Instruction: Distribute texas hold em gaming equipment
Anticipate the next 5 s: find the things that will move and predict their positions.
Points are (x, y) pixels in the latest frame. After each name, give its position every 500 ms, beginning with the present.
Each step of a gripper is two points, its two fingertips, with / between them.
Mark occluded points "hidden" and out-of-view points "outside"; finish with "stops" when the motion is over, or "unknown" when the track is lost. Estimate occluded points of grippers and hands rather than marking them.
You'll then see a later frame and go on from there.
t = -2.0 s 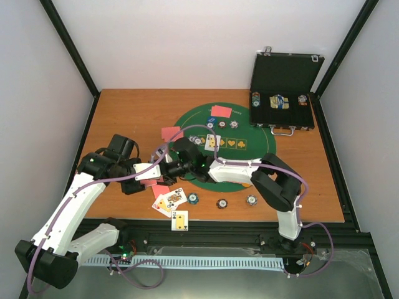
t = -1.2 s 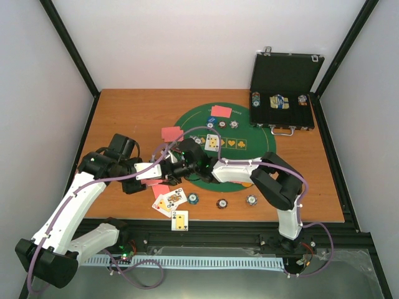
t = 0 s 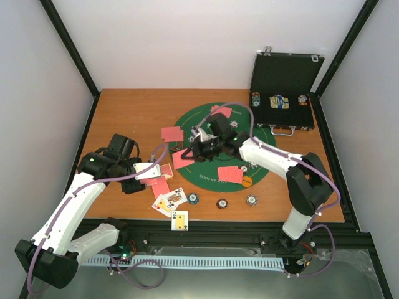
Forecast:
red-backed card with few pips: (183, 159) (214, 135) hidden hidden (219, 143) hidden (219, 143) (219, 143) (219, 143) (219, 143) hidden
red-backed card with many red pips: (148, 177) (148, 177) (148, 177) (148, 177) (147, 177) (147, 177) (147, 177) (147, 177) (150, 177) (155, 177) (167, 171)
robot's right gripper: (182, 157)/(182, 157) (220, 132)/(221, 132) (218, 137)/(219, 137) (215, 146)/(221, 137) (201, 143)/(219, 132) (168, 169)/(181, 171) (154, 177)/(164, 181) (140, 177)/(148, 182) (142, 179)/(148, 182) (151, 177)/(156, 180) (156, 177)/(157, 177)

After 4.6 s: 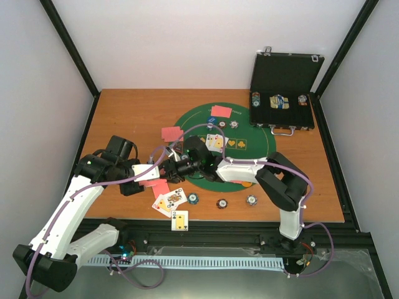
red-backed card with many red pips: (156, 176) (171, 169) (210, 137) (210, 126) (210, 127) (222, 139) hidden (228, 145) stops
robot's right gripper: (151, 177)/(156, 180) (160, 176)/(160, 176) (206, 137)/(207, 137) (229, 135)/(229, 135) (224, 140)/(226, 137) (218, 150)/(227, 142) (186, 152)/(200, 149) (154, 170)/(164, 172) (146, 178)/(154, 181) (138, 177)/(146, 181) (142, 178)/(149, 181)

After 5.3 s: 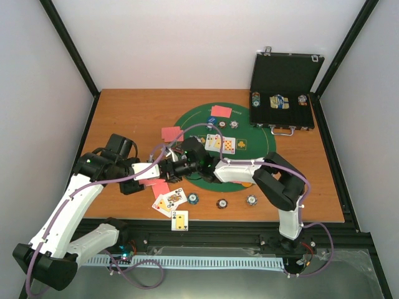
red-backed playing card: (155, 176) (160, 176) (174, 171) (212, 151) (238, 140) (238, 142) (240, 143) stops
robot's right gripper: (148, 176)/(154, 179) (153, 176)/(155, 177) (165, 175)/(166, 175) (222, 138)/(223, 138) (237, 138)/(238, 138) (238, 140)/(240, 141) (244, 138)/(255, 143) (207, 135)/(220, 139) (167, 171)/(177, 174) (155, 176)/(164, 179) (144, 177)/(153, 181)

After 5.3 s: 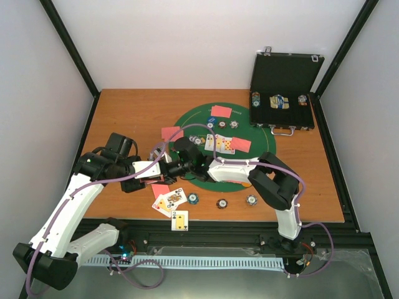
red-backed playing card: (148, 176) (149, 176) (149, 176) (149, 176) (148, 176) (152, 175) (157, 175) (157, 176) (159, 176) (174, 163) (235, 142)
robot's right gripper: (141, 179)/(149, 182) (149, 175)/(155, 178) (154, 175)/(158, 176) (152, 175)/(158, 178) (145, 175)/(152, 179) (143, 177)/(149, 181) (153, 175)/(158, 178) (156, 175)/(162, 179) (161, 173)/(162, 173) (181, 158)/(181, 158) (244, 136)/(244, 136)

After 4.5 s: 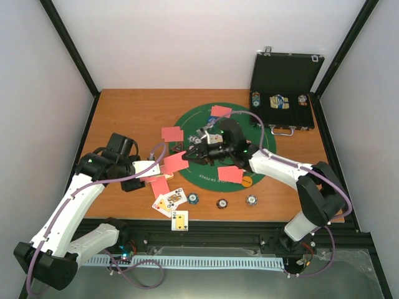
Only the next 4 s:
red-backed card deck: (148, 175) (147, 178) (136, 182) (137, 183) stops
red-backed playing card: (176, 162) (241, 140) (244, 145) stops
robot's left gripper: (142, 168)/(145, 184) (140, 172)/(143, 187) (129, 176)/(135, 190) (132, 180)/(138, 193) (133, 172)/(142, 191) (133, 142)/(151, 156) (129, 141)/(149, 146) (122, 142)/(144, 143) (118, 139)/(140, 138)
robot's right gripper: (183, 157)/(183, 157) (245, 136)/(246, 136) (251, 141)/(252, 142) (251, 139)/(260, 146) (255, 130)/(272, 140) (278, 134)/(300, 144) (283, 140)/(305, 148) (286, 140)/(308, 148) (271, 138)/(294, 140)

